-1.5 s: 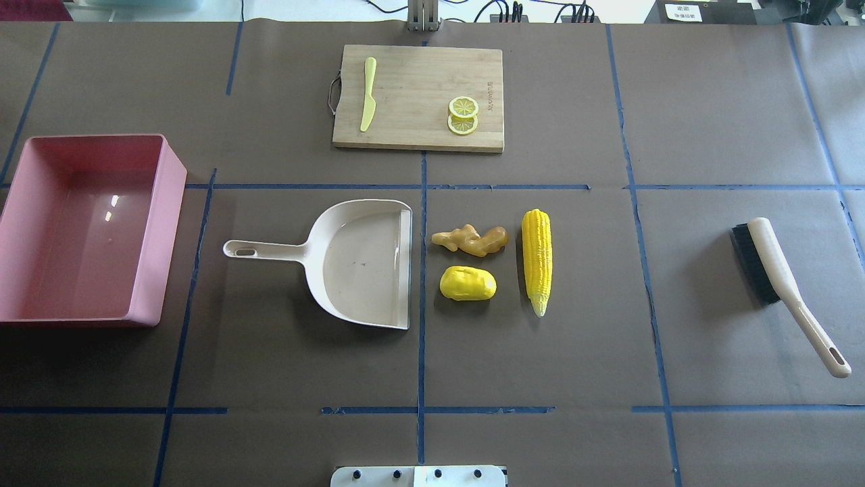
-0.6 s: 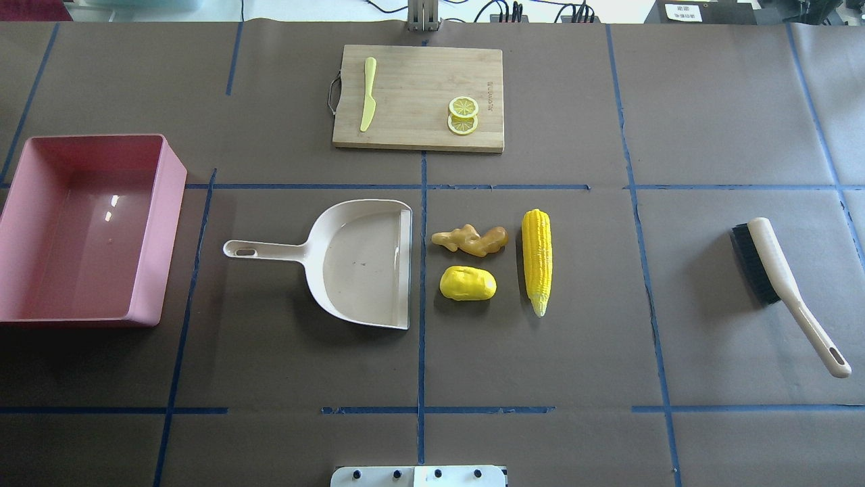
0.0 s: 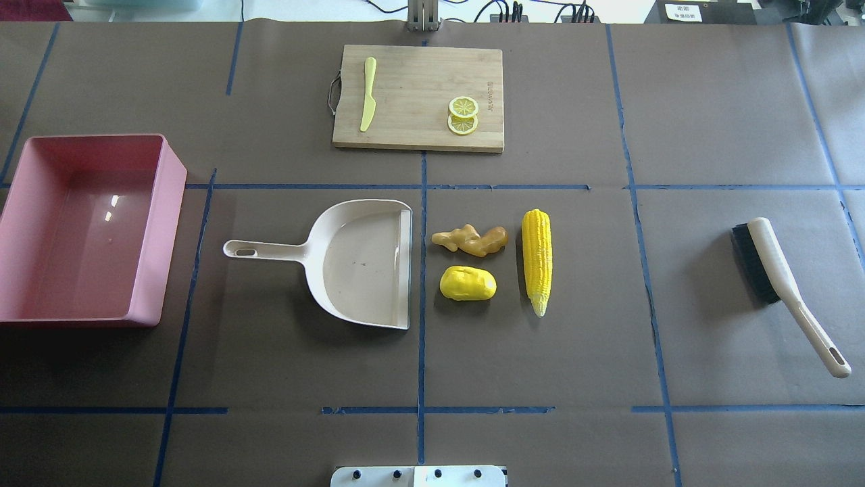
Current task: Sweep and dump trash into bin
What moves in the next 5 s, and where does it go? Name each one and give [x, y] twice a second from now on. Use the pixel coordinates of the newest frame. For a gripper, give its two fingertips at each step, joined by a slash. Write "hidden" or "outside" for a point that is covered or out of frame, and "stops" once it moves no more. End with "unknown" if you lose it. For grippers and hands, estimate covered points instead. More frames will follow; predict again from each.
beige hand brush with black bristles: [787, 289] [787, 289] [787, 289] [787, 289] [787, 289] [786, 287] [785, 281] [782, 275] [780, 268] [777, 263] [775, 260]
robot's left gripper: outside outside outside outside outside outside outside outside outside outside [82, 131]/[101, 174]
robot's right gripper: outside [783, 230]/[837, 224] [765, 279]/[817, 272] [768, 307]/[819, 299] [773, 325]/[823, 316] [781, 330]/[812, 324] [785, 326]/[799, 323] [779, 316]/[793, 314] [774, 308]/[789, 306] [773, 304]/[787, 301] [770, 300]/[784, 298]

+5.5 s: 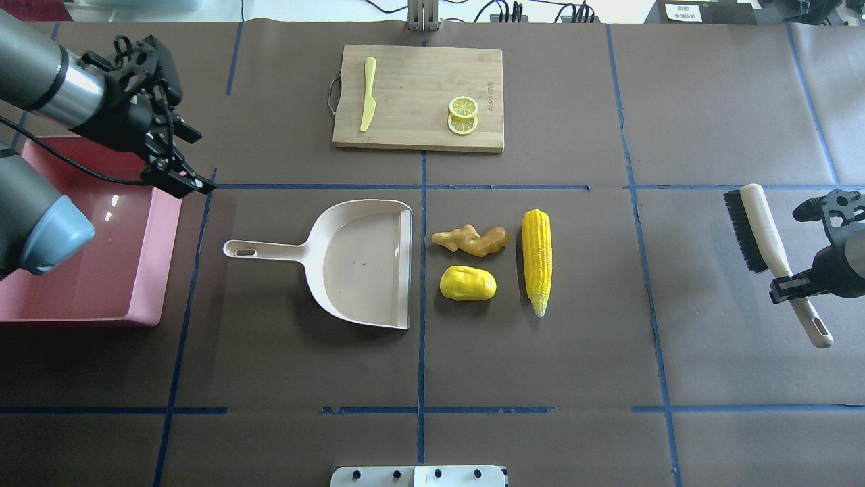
robot's left gripper: [199, 145]/[211, 191] [263, 194]/[270, 243] [282, 222]/[285, 272] [290, 239]/[292, 289] [292, 242]/[294, 291] [296, 242]/[297, 289] [295, 247]/[297, 281] [298, 250]/[299, 267] [296, 244]/[295, 261] [302, 246]/[301, 262] [309, 246]/[308, 263]

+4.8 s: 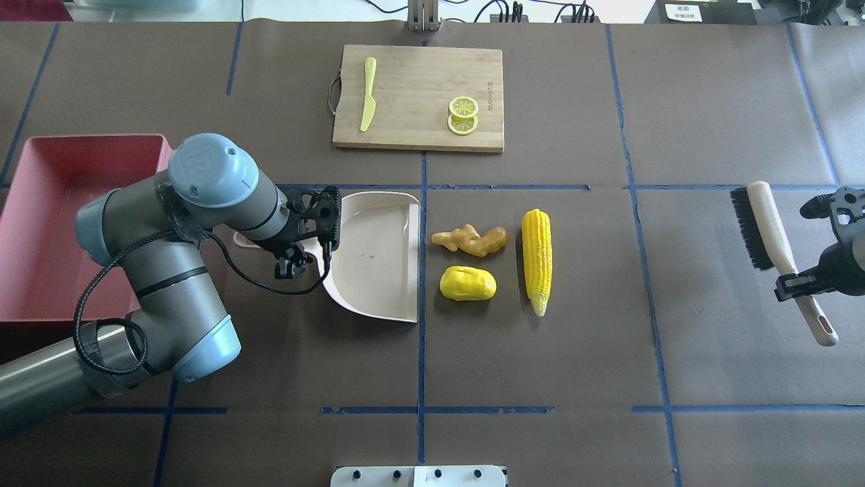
beige hand brush with black bristles: [780, 256] [754, 248] [712, 247] [634, 260] [587, 274] [558, 280] [539, 290] [519, 296] [502, 298] [482, 296] [451, 297]
ginger root: [470, 241] [470, 241] [470, 241] [470, 241] [470, 241] [468, 241] [456, 242] [446, 244] [435, 246] [419, 246] [399, 242]
yellow potato: [468, 283] [468, 283] [468, 283] [468, 283] [468, 283] [468, 283] [468, 283] [457, 283] [444, 282] [423, 281] [391, 281]
yellow corn cob: [537, 261] [537, 261] [537, 261] [537, 261] [535, 261] [522, 261] [509, 263] [497, 264] [483, 264] [462, 264] [433, 263]
robot's right gripper: [776, 297]/[790, 295] [767, 293]/[781, 291] [704, 280]/[719, 279] [630, 298]/[644, 296] [581, 312]/[595, 310] [553, 315]/[568, 314] [534, 325]/[549, 325] [515, 333]/[530, 333] [496, 336]/[511, 338] [474, 334]/[489, 335] [438, 334]/[453, 336]

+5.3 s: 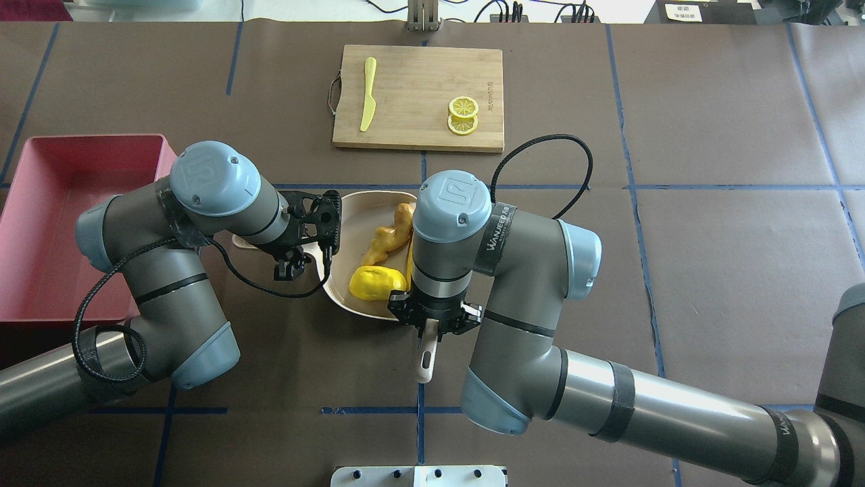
beige hand brush with black bristles: [435, 299] [405, 299] [393, 297] [402, 286] [440, 276] [513, 279] [538, 278] [542, 276] [546, 277] [549, 281] [549, 284]
beige dustpan: [342, 254] [342, 254] [342, 254] [342, 254] [342, 254] [342, 254] [340, 253] [337, 251] [333, 248] [325, 240] [309, 225]
ginger root: [388, 237] [363, 234] [355, 234] [356, 234] [357, 234] [357, 234] [355, 233] [353, 231] [350, 229] [341, 223] [322, 215]
yellow potato: [377, 283] [353, 278] [347, 277] [347, 278] [347, 279] [347, 279] [346, 277] [344, 275] [340, 274] [335, 263] [331, 243]
yellow corn cob: [419, 261] hidden hidden hidden [394, 252] [400, 252] [399, 251] [397, 249] [391, 247] [384, 239] [370, 225]
robot's left gripper: [306, 244]/[304, 261] [306, 244]/[305, 261] [307, 244]/[306, 261] [307, 244]/[306, 261] [307, 244]/[305, 261] [307, 244]/[306, 261] [306, 242]/[305, 259] [305, 241]/[304, 258] [299, 242]/[298, 259] [293, 233]/[293, 251] [275, 221]/[274, 239]
robot's right gripper: [421, 335]/[436, 338] [390, 334]/[405, 337] [378, 333]/[393, 336] [387, 320]/[403, 322] [418, 308]/[434, 310] [508, 315]/[524, 313] [545, 321]/[561, 318] [543, 318]/[559, 315] [543, 317]/[560, 314] [546, 321]/[563, 318] [547, 324]/[563, 322]

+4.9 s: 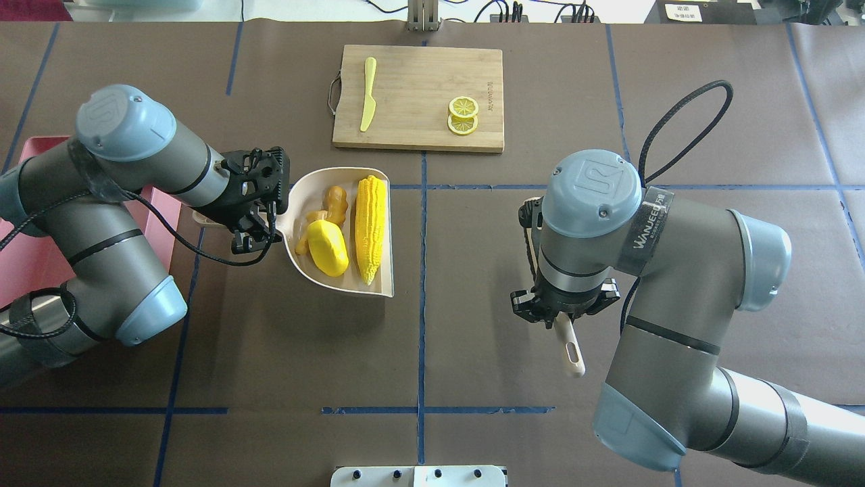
beige hand brush with black bristles: [549, 284] [547, 282] [543, 278] [544, 270] [548, 262] [549, 256] stops
beige dustpan: [309, 229] [305, 212] [299, 199] [257, 179] [135, 162] [40, 166] [12, 169] [21, 183] [28, 196] [24, 197] [20, 199]
ginger root: [324, 218] [314, 204] [305, 191] [267, 172] [155, 154] [52, 151] [5, 151] [20, 166] [31, 178] [25, 173] [21, 172]
yellow potato: [327, 248] [337, 227] [330, 213] [289, 193] [164, 177] [50, 186] [5, 194] [17, 209] [25, 219] [19, 216] [28, 223]
yellow corn cob: [370, 229] [367, 210] [360, 194] [321, 171] [205, 149] [90, 155] [40, 161] [58, 177] [78, 192] [85, 193] [99, 195]
robot's left gripper: [277, 224]/[276, 241] [266, 209]/[266, 226] [262, 205]/[263, 222] [229, 186]/[229, 204] [110, 174]/[109, 192] outside outside outside outside outside outside
robot's right gripper: [547, 324]/[563, 321] [547, 325]/[563, 322] [539, 318]/[556, 316] [540, 310]/[556, 308] [543, 302]/[559, 299] [546, 295]/[562, 293] stops

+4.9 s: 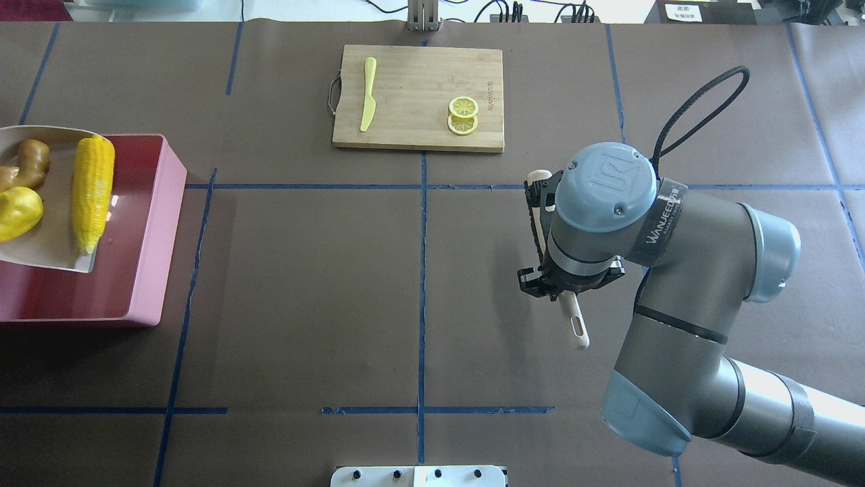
beige hand brush with black bristles: [554, 257] [554, 257] [554, 257] [556, 252] [560, 241] [564, 231] [571, 228] stops
beige dustpan: [20, 198] [16, 203] [13, 193] [35, 180] [86, 176] [137, 171] [209, 205] [270, 241] [315, 261] [332, 270] [342, 276]
ginger root: [20, 169] [25, 187] [76, 224] [119, 250] [119, 250] [119, 250] [119, 250] hidden hidden hidden hidden
yellow potato: [15, 214] [92, 266] [119, 293] [115, 299] [115, 299] [115, 299] [115, 299] hidden hidden hidden hidden
yellow corn cob: [92, 193] [133, 205] [150, 210] [150, 210] [150, 210] [150, 210] [150, 210] hidden hidden hidden hidden
robot's left gripper: outside outside outside outside outside [75, 139]/[71, 160] [169, 199]/[166, 218] [245, 243]/[243, 262] [287, 255]/[285, 272] [304, 263]/[303, 280] [311, 265]/[309, 284]
robot's right gripper: [551, 296]/[567, 294] [551, 296]/[568, 294] [552, 297]/[568, 294] [553, 293]/[569, 290] [556, 278]/[572, 275] [560, 271]/[576, 268] [566, 269]/[582, 267] stops

